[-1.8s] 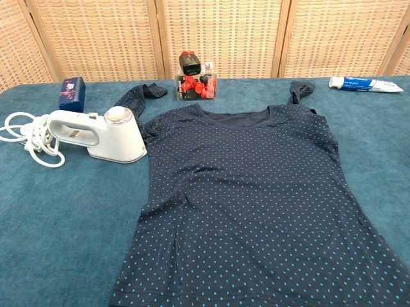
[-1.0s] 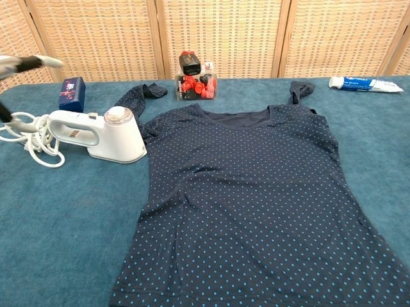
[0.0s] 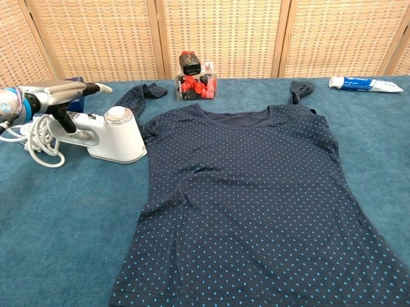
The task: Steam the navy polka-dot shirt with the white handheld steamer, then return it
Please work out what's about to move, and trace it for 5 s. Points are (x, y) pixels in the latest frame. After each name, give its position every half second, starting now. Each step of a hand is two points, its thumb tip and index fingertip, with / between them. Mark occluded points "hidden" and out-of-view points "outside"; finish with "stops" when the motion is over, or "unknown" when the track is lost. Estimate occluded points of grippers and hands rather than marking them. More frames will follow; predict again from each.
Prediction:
white handheld steamer: (102, 135) (106, 133) (104, 135) (103, 126) (136, 111) (186, 111) (230, 140) (248, 169) (250, 185) (246, 195) (234, 206)
five-fingered robot hand: (90, 136)/(111, 91) (96, 134)/(118, 97) (92, 134)/(105, 115) (94, 124)/(102, 109) (126, 110)/(135, 92) (175, 111)/(185, 92) (220, 137)/(230, 119) (234, 161)/(248, 145) (233, 177)/(251, 161) (227, 183)/(248, 168) (216, 191)/(238, 178)

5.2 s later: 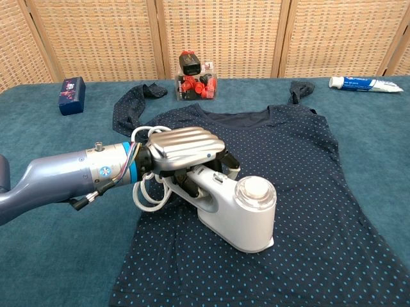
white handheld steamer: (225, 208) (220, 231) (213, 240) (192, 213) (206, 232) (208, 234) (185, 205) (213, 224) (239, 234) (223, 210) (217, 197)
five-fingered robot hand: (208, 193)/(229, 180) (199, 214)/(225, 201) (189, 219)/(217, 209) (169, 198)/(195, 186) (181, 213)/(208, 201) (185, 214)/(211, 203) (163, 191)/(188, 179) (190, 206)/(216, 195) (215, 213)/(242, 203) (202, 193)/(228, 184) (198, 184)/(222, 173)

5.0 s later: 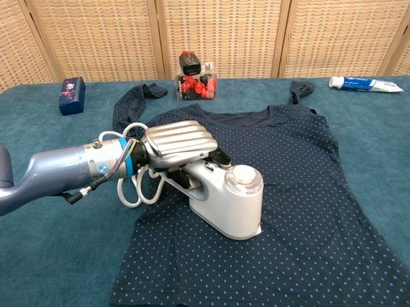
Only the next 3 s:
white handheld steamer: (217, 197) (235, 221) (211, 194) (171, 154) (105, 106) (67, 115) (65, 131)
five-fingered robot hand: (198, 184)/(222, 173) (213, 201)/(238, 193) (193, 182)/(215, 171) (155, 145)/(175, 133) (92, 103)/(105, 88) (59, 116)/(72, 95) (61, 141)/(86, 93)

